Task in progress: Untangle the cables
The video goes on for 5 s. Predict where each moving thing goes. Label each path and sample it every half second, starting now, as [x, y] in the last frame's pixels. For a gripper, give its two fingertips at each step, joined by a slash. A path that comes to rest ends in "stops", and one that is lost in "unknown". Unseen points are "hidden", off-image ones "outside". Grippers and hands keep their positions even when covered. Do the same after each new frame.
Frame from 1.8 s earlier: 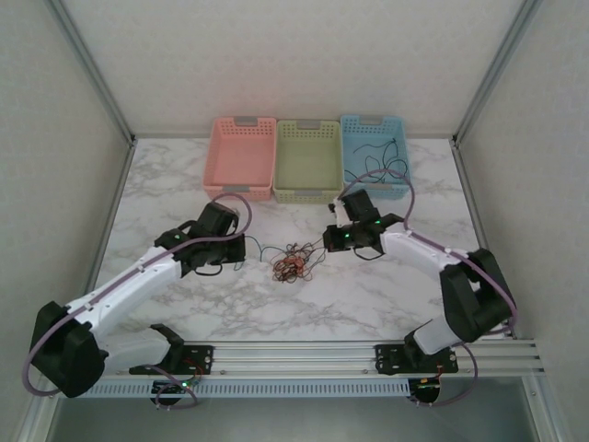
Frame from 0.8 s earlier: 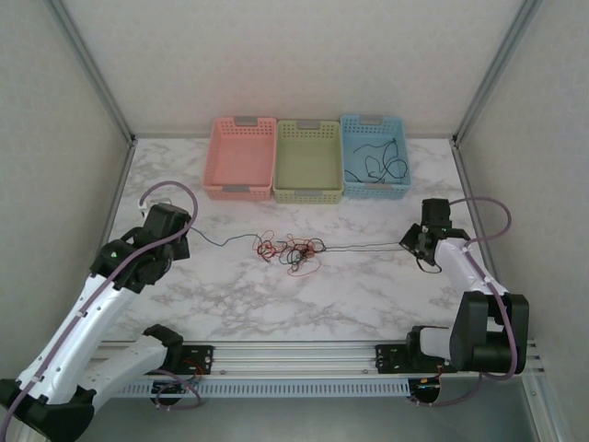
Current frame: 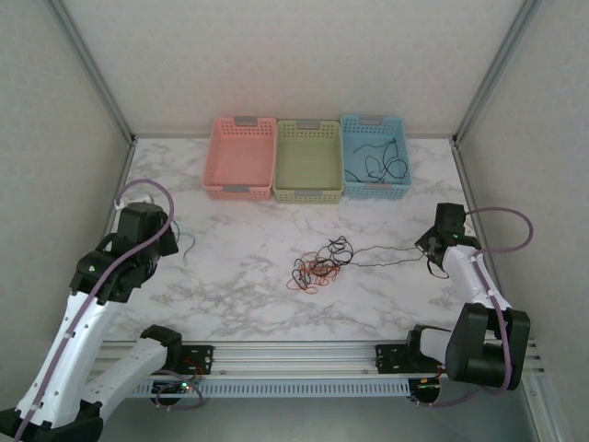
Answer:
green cable: [181, 239] [227, 219] [243, 172] [244, 154] [243, 159] stops
short black cable: [303, 273] [303, 273] [303, 273] [303, 273] [303, 273] [303, 273] [303, 273] [303, 273] [304, 273] [308, 273] [281, 246]
long black cable: [354, 255] [352, 255] [350, 255] [350, 255] [349, 255] [349, 255] [348, 255] [348, 255] [348, 255] [348, 255] [341, 253]
orange cable: [314, 275] [314, 275] [314, 275] [314, 275] [314, 275] [314, 275] [314, 275] [314, 275] [314, 275] [315, 273] [293, 252]
orange cable: [322, 270] [322, 270] [322, 270] [322, 270] [322, 270] [322, 270] [322, 270] [322, 270] [322, 270] [322, 270] [311, 259]
green cable: [320, 266] [320, 266] [320, 266] [320, 266] [320, 266] [320, 266] [320, 266] [320, 266] [320, 266] [321, 266] [312, 255]
robot's left gripper: [151, 230]/[152, 230] [207, 213]/[208, 213] [218, 159]/[218, 158] [218, 133]/[219, 133] [219, 155]/[237, 148] [260, 219]/[280, 217] [286, 258]/[304, 259] [293, 254]/[308, 257] [295, 257]/[308, 260] [298, 260]/[300, 261] [284, 241]/[284, 241]
robot's right gripper: [435, 249]/[435, 249] [420, 247]/[420, 247] [412, 250]/[412, 250] [410, 251]/[410, 251] [406, 251]/[406, 251] [399, 247]/[399, 247] [397, 248]/[397, 248] stops

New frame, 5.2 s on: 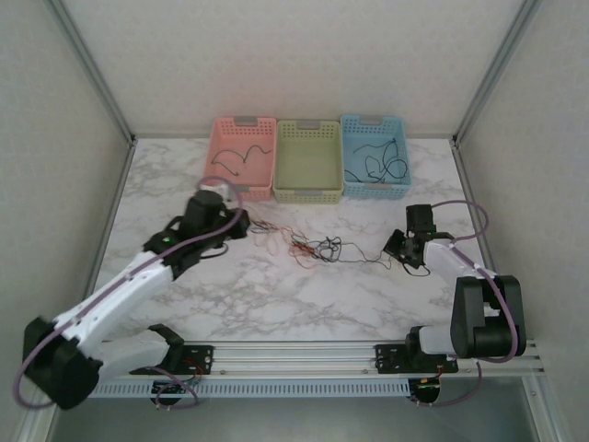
short black cable: [262, 227] [220, 227] [230, 245] [241, 262] [249, 276] [250, 276] [251, 274] [255, 273] [255, 273] [245, 261] [227, 241]
long black cable: [337, 251] [325, 246] [318, 250] [311, 255] [306, 259] [308, 260] [311, 260] stops
orange cable: [278, 238] [243, 238] [249, 251] [254, 264] [258, 274] [258, 274] [259, 271] [260, 270] [260, 270] [256, 263] [249, 251]
orange cable: [303, 251] [275, 250] [276, 255] [277, 260] [278, 263] [280, 263] [288, 262] [290, 262] stops
green cable: [306, 248] [280, 245] [280, 249] [280, 252] [281, 255] [284, 257] [289, 259] stops
robot's left gripper: [245, 215]/[245, 215] [196, 217]/[197, 217] [235, 215]/[235, 215] [260, 225]/[260, 225] [244, 236]/[245, 236] [226, 255]/[230, 253] [227, 256]/[236, 253] [236, 261]/[246, 257] [235, 267]/[245, 263] [235, 265]/[243, 262] [236, 260]/[236, 260]
robot's right gripper: [394, 250]/[394, 250] [395, 250]/[395, 250] [364, 227]/[374, 231] [297, 252]/[312, 242] [279, 255]/[294, 242] [262, 267]/[280, 245] [275, 257]/[275, 257] [279, 258]/[279, 258] stops

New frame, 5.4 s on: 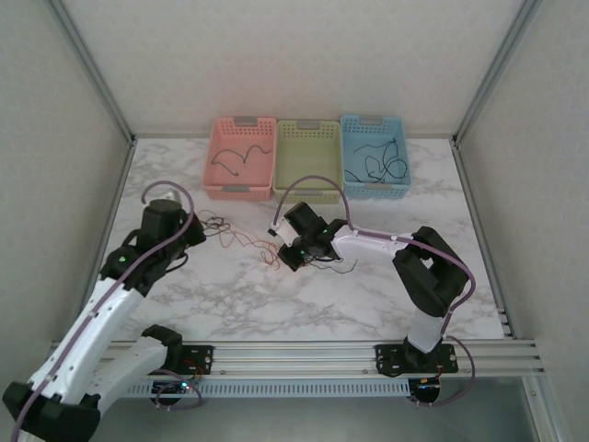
short black cable: [214, 225] [150, 196] [197, 209] [231, 216] [243, 220] [246, 222] [241, 222] [239, 220] [242, 215] stops
orange cable: [243, 241] [191, 223] [225, 238] [248, 244] stops
orange cable: [295, 259] [298, 259] [299, 261] [299, 261] [297, 259] [296, 255] [300, 245] [314, 241] [311, 243] stops
robot's left gripper: [190, 221]/[191, 221] [122, 199]/[122, 199] [166, 199]/[166, 199] [208, 208]/[208, 208] [221, 209]/[221, 209] [223, 210]/[223, 210] [218, 210]/[218, 210] [214, 210]/[214, 210] [217, 205]/[217, 205] stops
robot's right gripper: [282, 254]/[282, 254] [282, 254]/[282, 254] [283, 255]/[283, 254] [287, 243]/[300, 230] [272, 248]/[281, 229] [262, 241]/[265, 233] [291, 233]/[291, 233] [340, 235]/[340, 235] [305, 234]/[317, 226] [256, 257]/[263, 240] [255, 249]/[255, 249]

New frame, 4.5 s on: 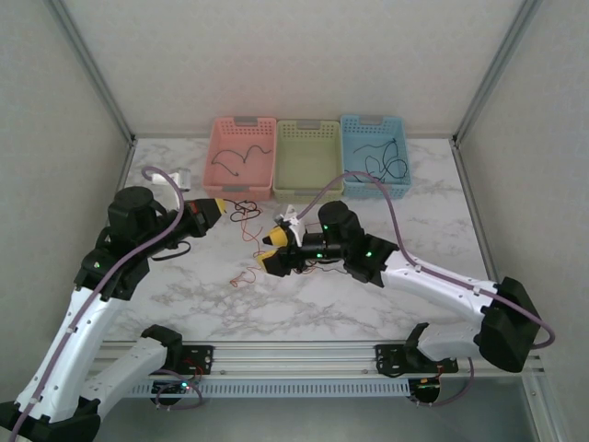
short black cable: [244, 211] [244, 211] [234, 206] [217, 207] [184, 203] [186, 196] [218, 191] [250, 185] [288, 182] [325, 178] [339, 181]
orange cable: [249, 247] [251, 247] [275, 249] [288, 241] [314, 246] [329, 252] stops
robot's left gripper: [218, 200]/[218, 200] [218, 201]/[218, 201] [202, 197]/[202, 197] [183, 201]/[183, 201] [149, 201]/[150, 201] [129, 199]/[129, 199] [197, 179]/[197, 179] [217, 172]/[217, 172] [283, 160]/[283, 160] [324, 141]/[324, 141] [318, 170]/[318, 170]
robot's right gripper: [257, 257]/[264, 240] [254, 248]/[254, 248] [321, 250]/[321, 250] [349, 235]/[349, 235] [363, 234]/[363, 234] [374, 241]/[374, 241] stops

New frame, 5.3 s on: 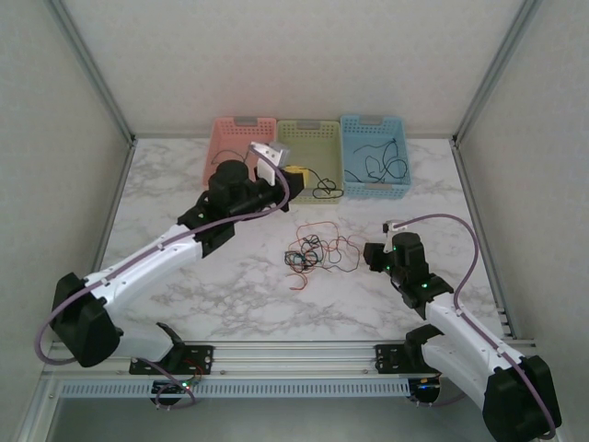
short black cable: [325, 188] [307, 201] [295, 207] [296, 213] [305, 215] [305, 217] [306, 220] [305, 222] [304, 223] [302, 221] [294, 213]
robot's left gripper: [304, 169]/[304, 169] [284, 183]/[285, 183] [273, 189]/[273, 189] [276, 193]/[277, 193] [288, 193]/[288, 193] [290, 196]/[290, 196] [288, 198]/[288, 198] [287, 198]/[287, 198] [287, 199]/[287, 199] [283, 199]/[283, 199] [280, 197]/[280, 197]
robot's right gripper: [369, 244]/[375, 244] [361, 234]/[377, 235] [347, 215]/[356, 211] [316, 220]/[323, 214] [313, 211]/[323, 205] [316, 211]/[320, 209] [315, 212]/[320, 210] [312, 215]/[317, 212] [310, 219]/[315, 215] [310, 225]/[318, 220] [314, 224]/[314, 224]

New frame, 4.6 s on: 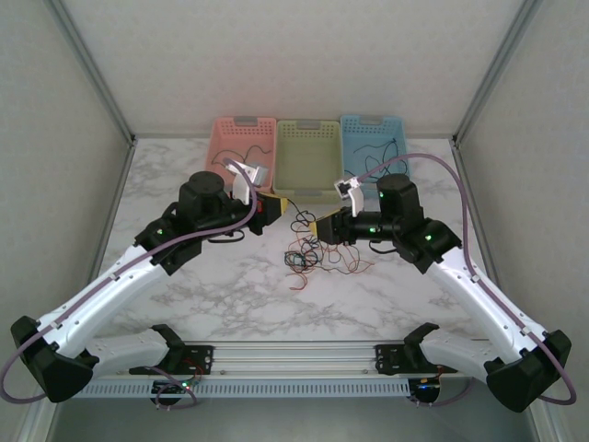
short black cable: [302, 220] [292, 211] [292, 199] [334, 173] [373, 157] stops
orange cable: [330, 260] [330, 260] [330, 260] [330, 260] [330, 260] [330, 260] [330, 260] [330, 260] [329, 261] [322, 189] [312, 125]
robot's left gripper: [282, 198]/[282, 198] [275, 195]/[275, 195] [215, 189]/[216, 189] [217, 192]/[230, 190] [217, 199]/[234, 196] [220, 210]/[241, 208] [235, 232]/[255, 230] [238, 232]/[258, 231] [239, 233]/[258, 231] [241, 234]/[260, 232] [248, 210]/[268, 213]
robot's right gripper: [310, 226]/[317, 221] [314, 224]/[314, 224] [351, 209]/[351, 209] [374, 193]/[374, 193] [398, 163]/[398, 163] [377, 151]/[393, 158] [365, 212]/[386, 219] [358, 258]/[377, 267] [364, 259]/[364, 259] [355, 134]/[355, 134] [340, 74]/[340, 74]

